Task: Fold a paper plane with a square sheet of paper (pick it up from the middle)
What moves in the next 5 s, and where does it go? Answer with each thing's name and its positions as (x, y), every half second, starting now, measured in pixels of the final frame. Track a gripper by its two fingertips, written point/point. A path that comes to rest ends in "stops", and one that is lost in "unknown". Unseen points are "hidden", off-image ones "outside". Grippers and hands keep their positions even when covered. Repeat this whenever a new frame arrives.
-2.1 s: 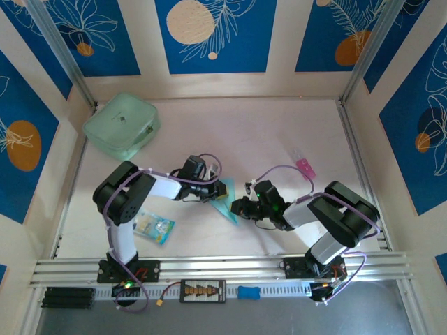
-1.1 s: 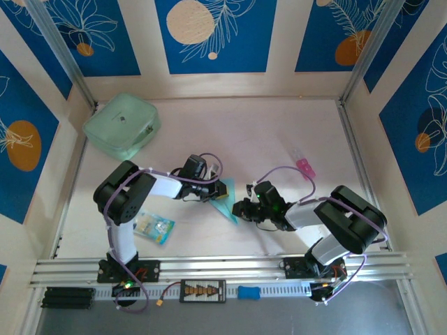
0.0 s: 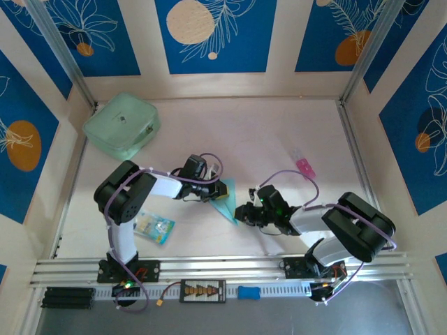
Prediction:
robot's right gripper: (234, 215)/(236, 216) (235, 218)/(236, 218) (236, 220)/(237, 220) (236, 222)/(238, 222) (238, 223)/(239, 224) (240, 225)/(241, 225) (232, 206)/(233, 207) (224, 208)/(226, 208) (227, 213)/(228, 213) (231, 219)/(232, 220) (234, 225)/(235, 225)

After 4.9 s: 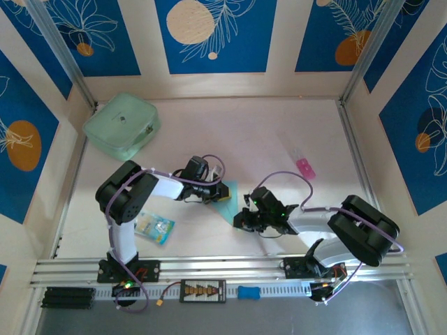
robot's left gripper: (230, 196)/(230, 195) (230, 196)/(230, 196) (229, 196)/(229, 196) (229, 196)/(229, 196) (229, 196)/(229, 196) (228, 196)/(228, 196) (230, 205)/(231, 205) (230, 205)/(230, 205) (231, 202)/(231, 202) (227, 194)/(227, 193) (223, 186)/(224, 186)
robot's right gripper: (234, 224)/(235, 224) (238, 230)/(239, 230) (232, 208)/(233, 208) (227, 205)/(229, 206) (231, 212)/(232, 212) stops

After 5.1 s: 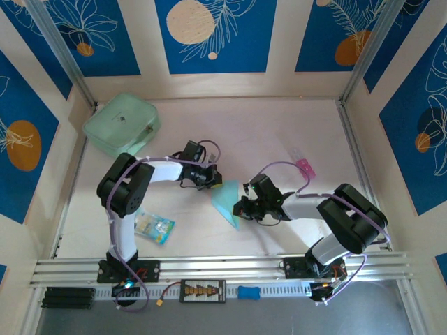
robot's left gripper: (221, 184)/(222, 184) (214, 176)/(214, 176) (226, 185)/(227, 185) (225, 195)/(226, 195) stops
robot's right gripper: (234, 213)/(235, 214) (236, 216)/(236, 216) (237, 216)/(237, 216) (237, 214)/(238, 214) (229, 210)/(230, 211) (231, 214)/(232, 214) (229, 208)/(230, 208) (231, 212)/(232, 213) (237, 220)/(239, 220) (235, 222)/(236, 223) (247, 234)/(250, 235)

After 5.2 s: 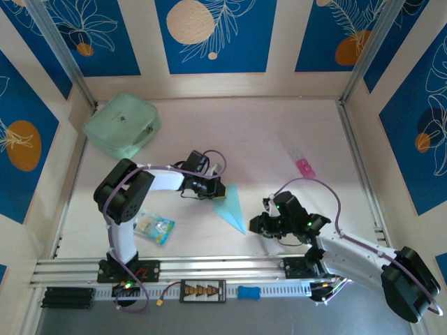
light blue folded paper: (228, 204) (228, 204) (228, 204) (228, 204) (228, 204) (228, 204) (228, 204) (228, 203) (228, 202) (234, 198) (240, 194)
robot's left gripper: (225, 196)/(225, 195) (225, 195)/(225, 195) (224, 195)/(224, 195) (224, 195)/(224, 195) (224, 195)/(224, 195) (224, 195)/(224, 195) (224, 195)/(224, 195) (224, 195)/(224, 195) (224, 194)/(224, 194) (217, 180)/(225, 177) (206, 179)/(216, 176)
robot's right gripper: (249, 227)/(251, 228) (243, 223)/(250, 227) (246, 229)/(254, 234) (244, 229)/(250, 233) (243, 225)/(248, 229) (244, 228)/(248, 231) (241, 226)/(245, 230) (239, 220)/(243, 223) (239, 218)/(241, 219) (243, 203)/(244, 203) (268, 191)/(269, 191)

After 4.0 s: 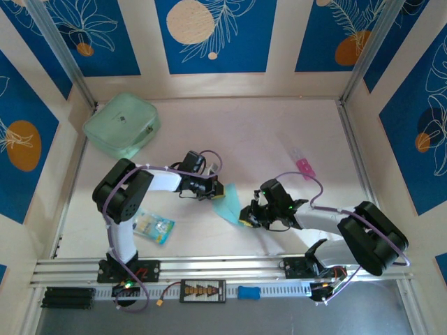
light blue folded paper: (228, 202) (234, 198) (240, 194) (247, 190) (236, 202) (237, 199) (235, 198) (232, 198) stops
robot's left gripper: (224, 195)/(224, 194) (217, 180)/(225, 177) (206, 179)/(216, 176) (178, 170)/(189, 163) (180, 172)/(190, 166) (194, 177)/(199, 174) (199, 179)/(202, 178) (203, 182)/(205, 181) (227, 183)/(228, 183) (230, 185)/(231, 185) (228, 191)/(229, 191)
robot's right gripper: (239, 218)/(241, 219) (243, 203)/(244, 204) (267, 192)/(268, 192) (255, 203)/(258, 202) (227, 204)/(238, 200) (234, 206)/(237, 206) (231, 210)/(234, 211) (225, 203)/(230, 206) (252, 200)/(256, 202) (258, 205)/(262, 208) (249, 204)/(253, 207)

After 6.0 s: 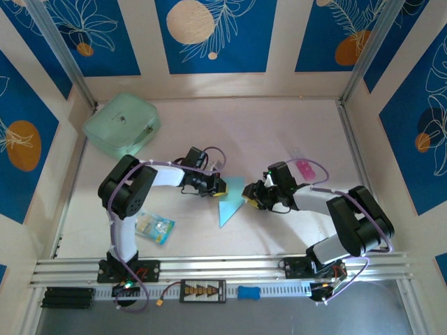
robot's left gripper: (226, 193)/(227, 192) (226, 193)/(227, 192) (227, 192)/(227, 192) (227, 192)/(227, 192) (226, 192)/(227, 192) (226, 192)/(227, 192) (226, 192)/(226, 191) (225, 192)/(226, 191) (220, 188)/(225, 185) (211, 183)/(218, 180) (220, 179)/(224, 177)
robot's right gripper: (243, 195)/(249, 200) (242, 195)/(247, 200) (239, 193)/(244, 198) (239, 191)/(244, 196) (238, 191)/(243, 195) (237, 190)/(242, 195) (237, 190)/(241, 194) (237, 190)/(240, 193) (238, 189)/(238, 189) (239, 191)/(239, 192) (242, 193)/(242, 193)

